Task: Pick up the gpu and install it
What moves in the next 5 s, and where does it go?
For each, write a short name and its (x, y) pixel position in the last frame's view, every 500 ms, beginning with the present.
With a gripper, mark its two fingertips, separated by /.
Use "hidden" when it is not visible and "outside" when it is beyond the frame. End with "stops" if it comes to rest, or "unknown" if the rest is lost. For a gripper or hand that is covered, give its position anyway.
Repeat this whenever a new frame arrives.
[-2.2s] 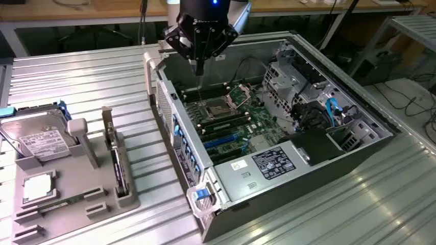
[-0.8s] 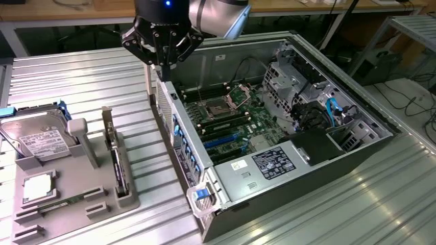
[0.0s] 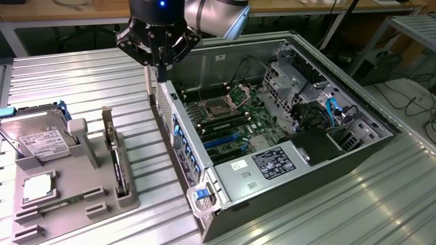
gripper: (162, 79)/(162, 79) (160, 80)/(159, 80) (158, 80)/(158, 80) (156, 81)/(156, 81) (154, 81)/(153, 81) (152, 82)/(151, 82) (149, 82)/(149, 82) (146, 83)/(146, 83) (142, 84)/(142, 84) (139, 84)/(139, 84) (136, 85)/(135, 85)

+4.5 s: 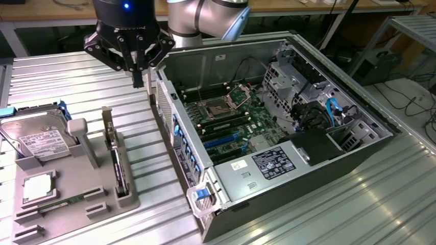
gripper: (139, 84)/(139, 84) (136, 85)/(135, 85) (131, 87)/(131, 87) (127, 90)/(126, 90) (122, 93)/(122, 93) (119, 95)/(118, 95) (116, 98)/(115, 98) (116, 100)/(115, 100) (113, 102)/(113, 102) (105, 105)/(104, 105) (101, 106)/(101, 106)

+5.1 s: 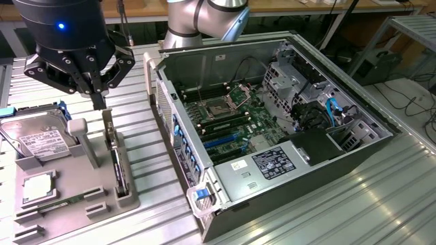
gripper: (101, 106)/(101, 106) (101, 106)/(101, 106) (101, 106)/(100, 106) (112, 104)/(90, 107) (117, 102)/(83, 108) (118, 104)/(83, 111) (118, 106)/(84, 113) (118, 107)/(85, 114) (118, 109)/(85, 116) stops

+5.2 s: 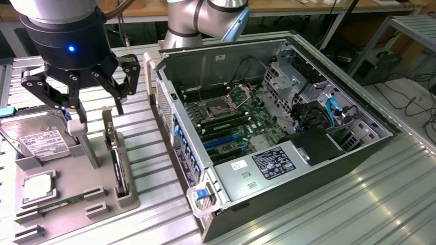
gripper: (119, 112)/(86, 119) (120, 113)/(87, 120) (120, 115)/(88, 122) (120, 116)/(88, 123) (121, 117)/(89, 124) (121, 119)/(90, 126) (121, 120)/(90, 127) (122, 123)/(91, 130) (123, 127)/(92, 134) (124, 130)/(94, 137) (124, 132)/(95, 140)

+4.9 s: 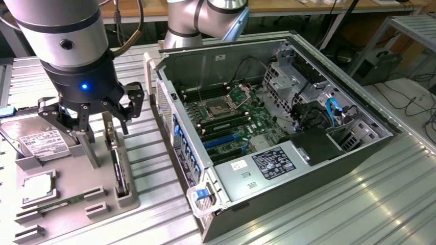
gripper: (124, 132)/(94, 139) (125, 134)/(95, 141) (125, 135)/(96, 143) (126, 137)/(97, 144) (126, 139)/(97, 146) (127, 141)/(99, 149) (127, 144)/(100, 151) (128, 147)/(101, 154) (129, 150)/(102, 158) (130, 152)/(103, 160) (130, 154)/(103, 162)

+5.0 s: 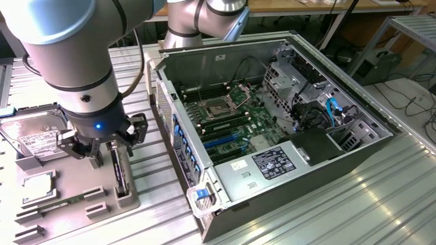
gripper: (130, 154)/(103, 162) (129, 156)/(102, 163) (129, 158)/(103, 166) (130, 160)/(104, 168) (130, 162)/(105, 170) (130, 163)/(105, 170) (129, 163)/(108, 170) (125, 166)/(112, 170) stops

